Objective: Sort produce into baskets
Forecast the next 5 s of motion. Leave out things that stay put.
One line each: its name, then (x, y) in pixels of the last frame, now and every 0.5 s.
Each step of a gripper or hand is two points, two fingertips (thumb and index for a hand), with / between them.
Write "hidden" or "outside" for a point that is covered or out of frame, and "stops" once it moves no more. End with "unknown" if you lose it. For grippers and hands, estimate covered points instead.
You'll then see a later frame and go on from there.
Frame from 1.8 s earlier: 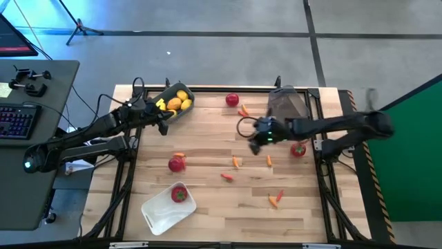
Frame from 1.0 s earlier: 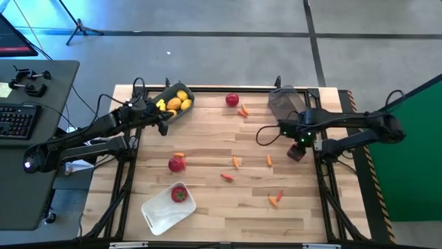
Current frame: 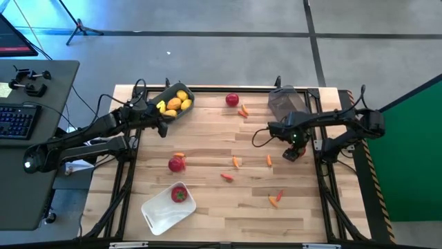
red tomato: (298, 149) (250, 123) (233, 95) (234, 81) (238, 75) stops
robot's left gripper: (175, 118)/(175, 118) (181, 124)/(181, 124) (174, 90)/(176, 96) (192, 69)/(199, 83) (222, 72)/(231, 86) (225, 73)/(234, 88) (211, 78)/(215, 83) (205, 89)/(206, 92) (219, 78)/(230, 92) (224, 71)/(236, 85) (227, 71)/(239, 86)
robot's right gripper: (297, 156)/(304, 147) (251, 130)/(256, 123) (230, 96)/(231, 96) (236, 81)/(235, 82) (237, 78)/(236, 80) (237, 80)/(235, 82) stops

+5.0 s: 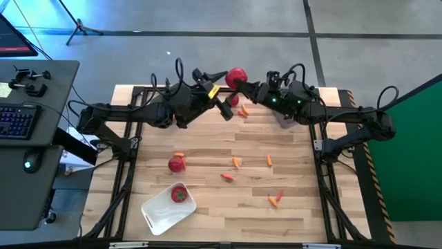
red tomato: (236, 78) (237, 81) (228, 94) (220, 107) (190, 158) (171, 198) (160, 206) (160, 203) (159, 203) (160, 204) hidden
robot's left gripper: (227, 71)/(239, 86) (231, 75)/(240, 88) (228, 81)/(236, 93) (215, 101)/(220, 114) (183, 153)/(186, 164) (160, 202)/(165, 213) (158, 202)/(165, 211) (156, 200)/(162, 208) (155, 200)/(162, 209) (157, 201)/(163, 211) (164, 200)/(163, 213)
robot's right gripper: (235, 81)/(234, 83) (234, 84)/(233, 85) (235, 84)/(235, 83) (236, 82)/(237, 79) (233, 94)/(234, 92) (233, 103)/(233, 103) stops

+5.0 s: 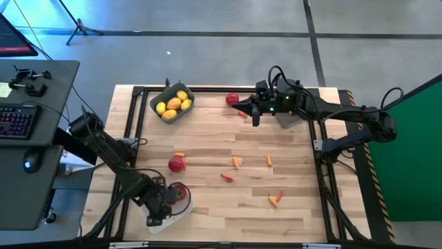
robot's left gripper: (164, 200)/(163, 213) (163, 196)/(154, 206) (163, 196)/(153, 205) (165, 196)/(157, 208) (164, 197)/(156, 209) (164, 199)/(157, 211) (163, 197)/(155, 212) (161, 198)/(152, 215) (164, 192)/(158, 210) (166, 184)/(163, 202) (171, 172)/(177, 186)

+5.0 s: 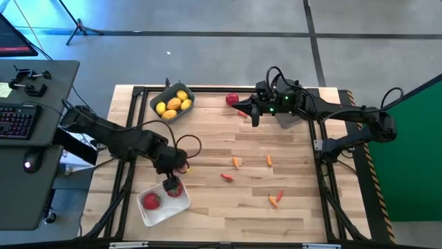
red pomegranate: (176, 164) (176, 164) (177, 165) (177, 165) (176, 166) (177, 164) (183, 158) hidden hidden hidden hidden
robot's left gripper: (171, 172)/(177, 186) (167, 162)/(179, 174) (169, 161)/(181, 172) (171, 163)/(183, 173) (171, 165)/(180, 172) (172, 163)/(179, 171) (176, 170)/(182, 179) (166, 196)/(169, 208) (157, 208)/(160, 221) (156, 209)/(159, 224) (158, 206)/(161, 221)

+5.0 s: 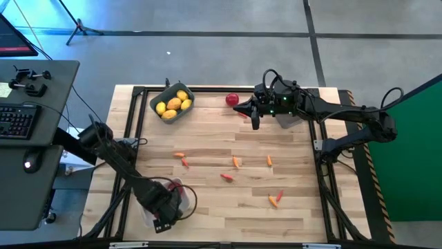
hand on the right: outside outside outside outside outside outside outside (253, 246)/(261, 238) (251, 240)/(260, 231) (248, 236)/(256, 227) (242, 232)/(249, 223)
robot's left gripper: (158, 206)/(161, 221) (159, 204)/(162, 222) (154, 205)/(155, 224) (166, 195)/(163, 213) (183, 168)/(180, 186) (189, 154)/(189, 170) (183, 144)/(184, 158) (182, 142)/(184, 155) (181, 144)/(185, 155) stops
robot's right gripper: (234, 108)/(234, 108) (234, 108)/(234, 108) (234, 109)/(234, 109) (242, 109)/(242, 109) (241, 110)/(241, 110) (240, 112)/(240, 112) (234, 116)/(239, 111) (228, 105)/(236, 95) (230, 108)/(236, 98) (227, 100)/(233, 90) (226, 104)/(231, 94)

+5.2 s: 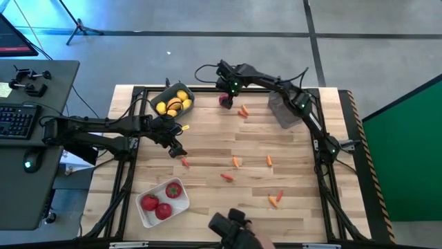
red apple: (225, 100) (226, 100) (226, 100) hidden (190, 174) (186, 180) (178, 190) (175, 198) (175, 200) (176, 201) (177, 203)
robot's left gripper: (180, 145)/(186, 154) (180, 145)/(187, 153) (180, 144)/(187, 152) (180, 143)/(187, 152) (182, 138)/(188, 149) (184, 137)/(187, 147) (186, 137)/(189, 145) stops
robot's right gripper: (224, 105)/(229, 95) (223, 103)/(227, 96) (227, 103)/(230, 98) (219, 121)/(224, 116) (199, 167)/(206, 161) (186, 185)/(192, 179) (178, 191)/(183, 185) (175, 199)/(180, 193) (176, 199)/(181, 193) stops

